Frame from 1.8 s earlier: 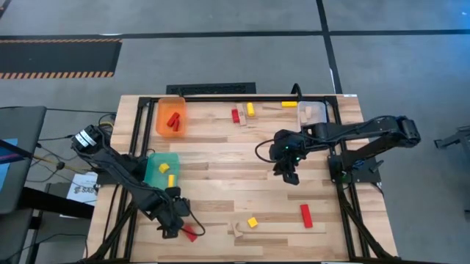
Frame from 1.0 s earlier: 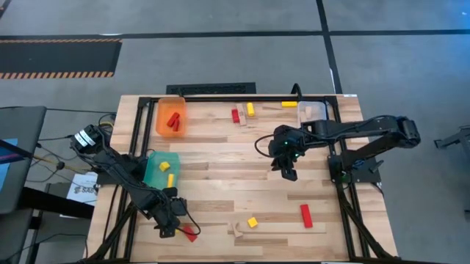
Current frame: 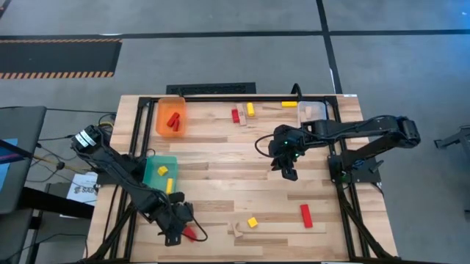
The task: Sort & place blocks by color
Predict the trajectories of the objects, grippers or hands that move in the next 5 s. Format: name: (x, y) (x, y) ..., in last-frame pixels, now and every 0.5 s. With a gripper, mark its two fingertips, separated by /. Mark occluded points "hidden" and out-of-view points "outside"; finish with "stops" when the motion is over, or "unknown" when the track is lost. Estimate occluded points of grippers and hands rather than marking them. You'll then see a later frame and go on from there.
robot's left gripper: (187, 223)/(187, 224) (189, 179)/(189, 179) (168, 171)/(168, 172) (164, 174)/(163, 176) (169, 172)/(168, 181) (184, 188)/(179, 196) (197, 197)/(190, 206) (209, 207)/(204, 217) (218, 190)/(217, 200) (227, 178)/(228, 188) (211, 154)/(214, 163)
robot's right gripper: (272, 171)/(271, 166) (269, 170)/(268, 166) (262, 165)/(263, 162) (250, 168)/(252, 165) (242, 187)/(244, 183) (245, 198)/(247, 195) (261, 223)/(264, 219) (298, 220)/(303, 216) (303, 218)/(317, 211) (298, 216)/(312, 211) (301, 217)/(308, 214)

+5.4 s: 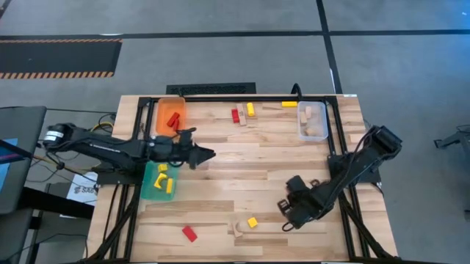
long red block: hidden (258, 180) (252, 176) (251, 174) (248, 170) (244, 165) (243, 164) (231, 147) (190, 124) (172, 115) (169, 115)
robot's left gripper: (214, 151)/(216, 154) (230, 164)/(235, 165) (242, 169)/(249, 170) (242, 169)/(248, 170) (242, 169)/(247, 169) (243, 166)/(247, 166) (245, 165)/(246, 165) (228, 147)/(229, 148) (177, 112)/(178, 112) (163, 108)/(167, 108) (160, 109)/(168, 111)
robot's right gripper: (290, 194)/(294, 192) (251, 182)/(253, 178) (248, 177)/(250, 173) (248, 176)/(250, 172) (247, 173)/(248, 169) (246, 170)/(247, 165) (246, 171)/(247, 165) (257, 177)/(261, 165) (260, 190)/(266, 178) (258, 193)/(265, 182) (259, 197)/(265, 186)

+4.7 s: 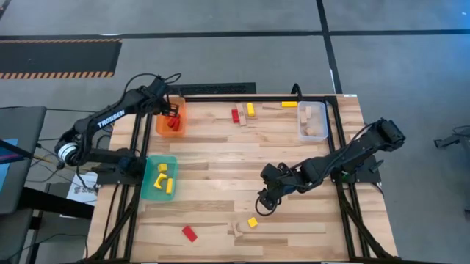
wooden arch block: (237, 230) (237, 230) (237, 230) (237, 230) (237, 230) hidden hidden (226, 166) (219, 176) (224, 177) (231, 175)
robot's left gripper: (158, 108)/(165, 109) (173, 117)/(180, 119) (207, 163)/(207, 170) (220, 206)/(214, 217) (239, 229)/(229, 238) (241, 229)/(231, 236) (236, 210)/(236, 211) (227, 165)/(227, 166) (215, 184)/(215, 184) (229, 177)/(228, 177) (235, 175)/(235, 175)
robot's right gripper: (258, 194)/(264, 184) (259, 197)/(265, 187) (261, 203)/(264, 190) (268, 216)/(267, 202) (281, 232)/(279, 217) (286, 235)/(284, 220) (282, 229)/(282, 214) (269, 212)/(272, 198) (237, 184)/(237, 169) (232, 180)/(229, 165) (233, 180)/(230, 169)

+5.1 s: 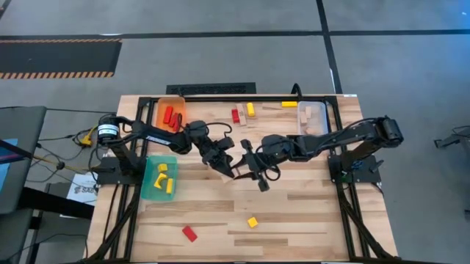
wooden arch block: (231, 175) (263, 166) hidden (312, 117) stops
yellow cylinder block: (250, 109) (250, 109) (250, 109) (250, 109) (250, 109) (250, 109) (250, 109) (251, 109) (250, 109) (244, 114) (235, 143)
robot's left gripper: (236, 175)/(235, 175) (239, 148)/(237, 148) (236, 129)/(236, 130) (222, 117)/(223, 119) (217, 129)/(219, 131) (209, 127)/(211, 130) (205, 128)/(207, 130) (204, 127)/(206, 130) (201, 130)/(204, 133) (208, 124)/(209, 128) (225, 140)/(222, 152)
robot's right gripper: (234, 180)/(231, 172) (259, 172)/(257, 167) (294, 117)/(298, 114) (310, 115)/(318, 112) (302, 115)/(314, 110) (259, 111)/(270, 108) (247, 109)/(257, 105) (246, 114)/(256, 110) (249, 111)/(252, 110) (243, 115)/(245, 114) (237, 154)/(236, 152)

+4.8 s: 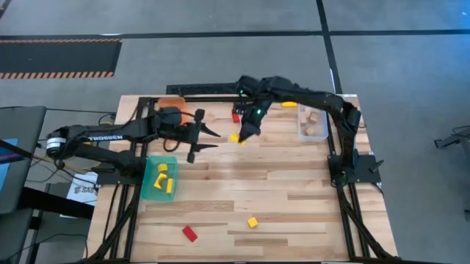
yellow cylinder block: (238, 139) (231, 149) (226, 154) (224, 157) hidden hidden hidden hidden (159, 188) stops
robot's left gripper: (220, 137)/(218, 145) (226, 148)/(221, 164) (227, 146)/(222, 162) (227, 151)/(224, 162) (226, 155)/(225, 161) (190, 161)/(190, 166) (159, 161)/(162, 165) (162, 168)/(165, 174) (164, 159)/(170, 169) (196, 139)/(202, 150) (202, 132)/(209, 141)
robot's right gripper: (239, 141)/(239, 139) (232, 157)/(232, 155) (227, 158)/(226, 156) (225, 159)/(225, 156) (226, 161)/(225, 158) (229, 141)/(231, 134) (225, 139)/(228, 131) (227, 143)/(231, 135) (234, 144)/(238, 137) (251, 123)/(259, 114) (252, 114)/(261, 110)

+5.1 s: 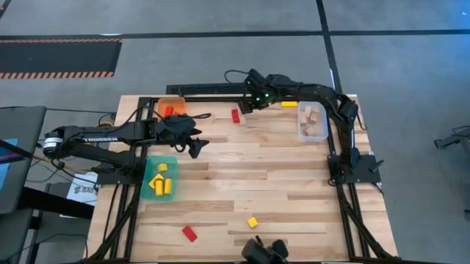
short red block: (189, 233) (189, 233) (189, 233) (189, 233) (189, 233) (189, 233) (189, 233) (189, 233) (190, 233) (197, 184) (183, 139)
robot's left gripper: (202, 132)/(209, 141) (204, 136)/(210, 145) (204, 139)/(209, 149) (202, 140)/(207, 150) (202, 139)/(207, 150) (193, 168)/(190, 180) (187, 211)/(174, 221) (196, 229)/(185, 239) (195, 230)/(188, 236) (194, 193)/(192, 198) (185, 116)/(188, 119)
robot's right gripper: (245, 112)/(255, 109) (233, 117)/(243, 114) (231, 122)/(241, 117) (233, 123)/(241, 119) (235, 119)/(240, 116) (244, 117)/(249, 112) (243, 136)/(247, 130) (245, 141)/(248, 134) (246, 140)/(249, 133) (248, 140)/(250, 134) (252, 130)/(254, 125)

